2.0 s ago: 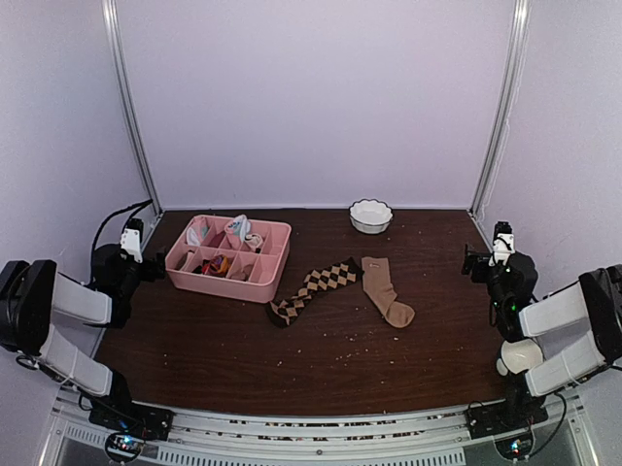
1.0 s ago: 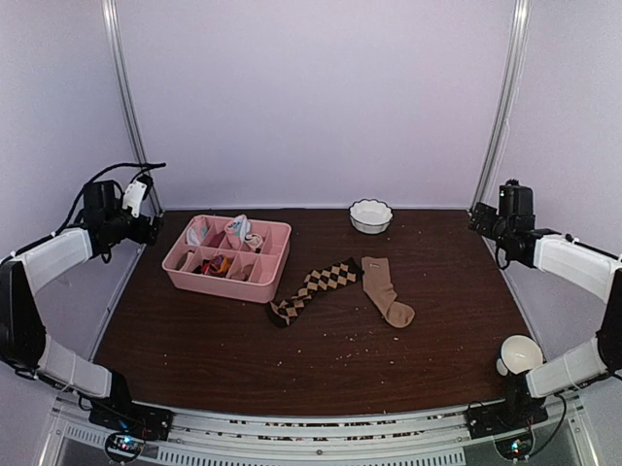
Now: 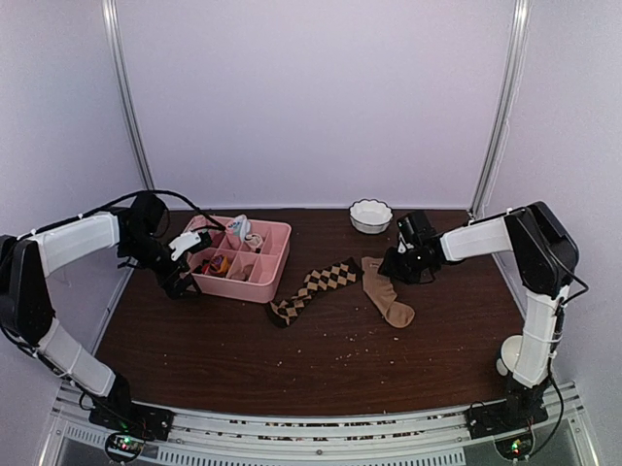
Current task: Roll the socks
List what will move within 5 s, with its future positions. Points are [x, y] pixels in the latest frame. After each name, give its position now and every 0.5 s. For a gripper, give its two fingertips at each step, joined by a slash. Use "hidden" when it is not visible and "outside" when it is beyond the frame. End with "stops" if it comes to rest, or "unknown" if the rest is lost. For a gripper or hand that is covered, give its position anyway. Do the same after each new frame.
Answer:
tan sock: [384, 292] [388, 285] [367, 281] [343, 321] [345, 350] stops
robot's left gripper: [189, 270]/[201, 295] [205, 263]/[215, 288] [221, 242]/[231, 263] [221, 247]/[229, 270] [262, 287]/[264, 314] [299, 329]/[295, 358] [309, 346]/[306, 373] [306, 354]/[306, 355] [307, 337]/[306, 353] [318, 351]/[316, 368] [319, 361]/[319, 365]
robot's right gripper: [379, 271]/[390, 275] [379, 257]/[379, 257] [361, 243]/[361, 243] [322, 364]/[335, 348] [350, 309]/[367, 303] [356, 308]/[372, 305] [367, 310]/[381, 307] [364, 306]/[377, 304] [360, 303]/[375, 301] [366, 304]/[379, 303] [367, 304]/[378, 303]

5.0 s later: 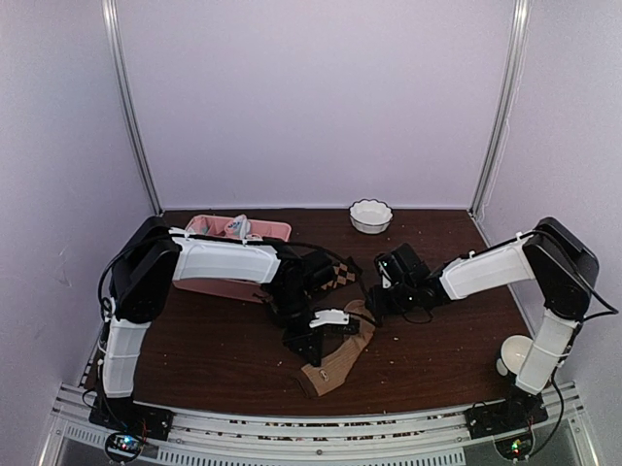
tan sock: [345, 352] [342, 351] [338, 350] [335, 349] [331, 349] [332, 343] [336, 336] [338, 334] [337, 335] [340, 330] [341, 327]
robot's left gripper: [319, 362]/[318, 365] [318, 319]/[318, 319] [302, 346]/[302, 346] [305, 360]/[297, 382] [278, 316]/[276, 335] [278, 347]/[267, 363] [287, 356]/[279, 368] [324, 338]/[311, 367] [266, 250]/[269, 283] [207, 221]/[220, 254] [245, 276]/[244, 311]
robot's right gripper: [367, 304]/[379, 303] [377, 296]/[388, 296] [378, 296]/[390, 297] [380, 301]/[391, 301] [372, 313]/[384, 312] [362, 315]/[370, 315] [375, 299]/[382, 299] [370, 288]/[394, 285] [351, 312]/[363, 309] [357, 310]/[365, 308] [348, 296]/[362, 290]

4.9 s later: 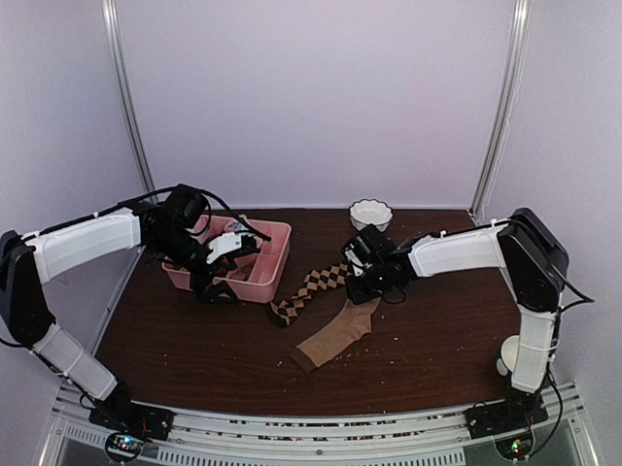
tan sock: [341, 327] [341, 327] [342, 326] [344, 322] [351, 320] [357, 320] stops
robot's left gripper: [237, 269]/[238, 303] [250, 295]/[246, 328] [239, 291]/[237, 322] [236, 292]/[234, 322] [250, 303]/[243, 333] [294, 330]/[280, 359] [323, 350]/[310, 369] [329, 349]/[319, 364] [330, 355]/[323, 365] [327, 358]/[325, 360] [329, 361]/[328, 361]
robot's right gripper: [350, 294]/[359, 291] [329, 353]/[354, 319] [309, 373]/[317, 340] [305, 369]/[307, 353] [316, 368]/[316, 368] [338, 368]/[338, 368] [345, 360]/[345, 360] [347, 361]/[347, 361] [348, 362]/[348, 362] [348, 361]/[348, 361] [360, 357]/[378, 349]

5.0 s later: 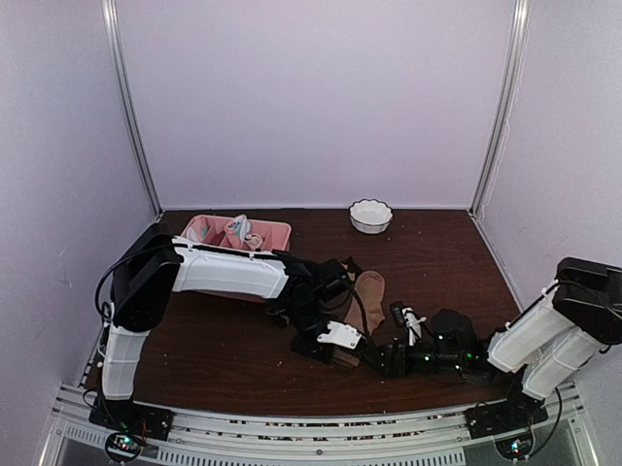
robot's left gripper: [329, 361]/[328, 361] [325, 366]/[325, 367] [329, 367]/[328, 367] [325, 369]/[325, 369] [325, 370]/[325, 370] [324, 370]/[324, 370] [323, 366]/[321, 372] [317, 348]/[313, 359] [337, 361]/[332, 370] [341, 352]/[338, 359] [338, 331]/[334, 342]
robot's right gripper: [360, 357]/[378, 349] [407, 320]/[433, 318] [385, 369]/[406, 350] [346, 386]/[358, 364] [335, 382]/[343, 368] [340, 376]/[344, 368] [343, 375]/[343, 375] [353, 369]/[353, 369] [349, 365]/[349, 365] stops

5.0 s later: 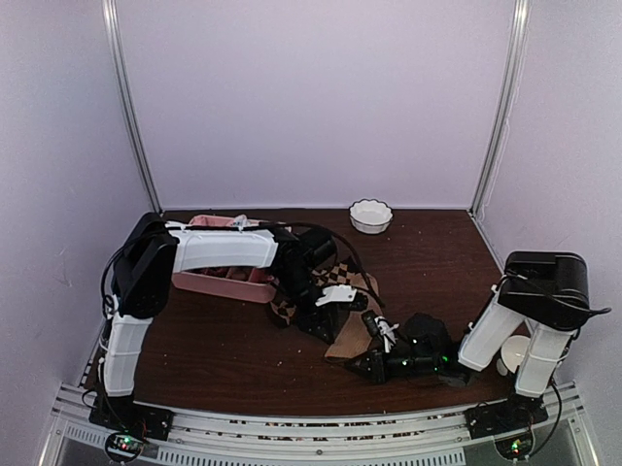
robot's left gripper: [337, 333]/[333, 344] [338, 353]/[333, 365] [337, 356]/[334, 362] [333, 360]/[332, 361] [335, 357]/[335, 357] [333, 357]/[333, 357] [329, 360]/[329, 360] [328, 364]/[328, 364] [327, 364]/[327, 365] [327, 367]/[327, 368] [328, 370]/[328, 370]
robot's right gripper: [347, 367]/[347, 367] [347, 367]/[347, 367] [346, 367]/[346, 367] [348, 366]/[351, 365] [356, 392]/[362, 385] [388, 364]/[395, 360] [378, 326]/[381, 326] [356, 324]/[356, 324] [342, 323]/[345, 322] [367, 321]/[376, 316] [388, 324]/[409, 316]

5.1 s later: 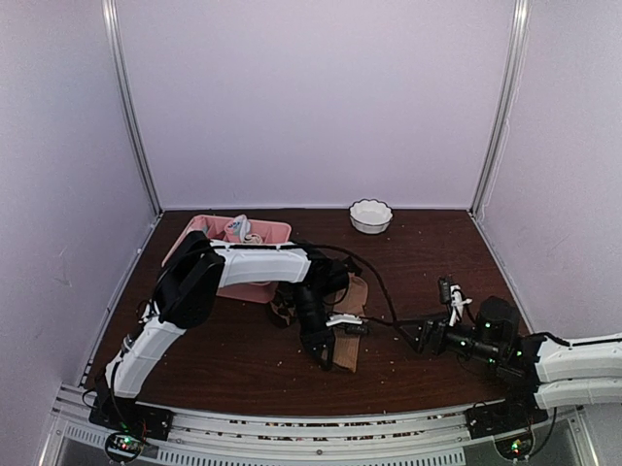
robot's left gripper: [328, 370]/[328, 370] [327, 373]/[327, 373] [327, 373]/[327, 374] [327, 373]/[327, 374] [327, 373]/[327, 373] [317, 365]/[317, 372] [312, 344]/[309, 354] [326, 363]/[320, 373] [325, 359]/[319, 368] [324, 364]/[324, 364] [323, 366]/[322, 366]
robot's right gripper: [395, 325]/[414, 318] [384, 376]/[400, 359] [338, 376]/[353, 359] [338, 372]/[345, 364] [343, 370]/[343, 370] [344, 372]/[344, 372] [344, 371]/[344, 371] [339, 366]/[339, 366] [339, 368]/[339, 368] [338, 369]/[347, 365] [367, 387]/[378, 374]

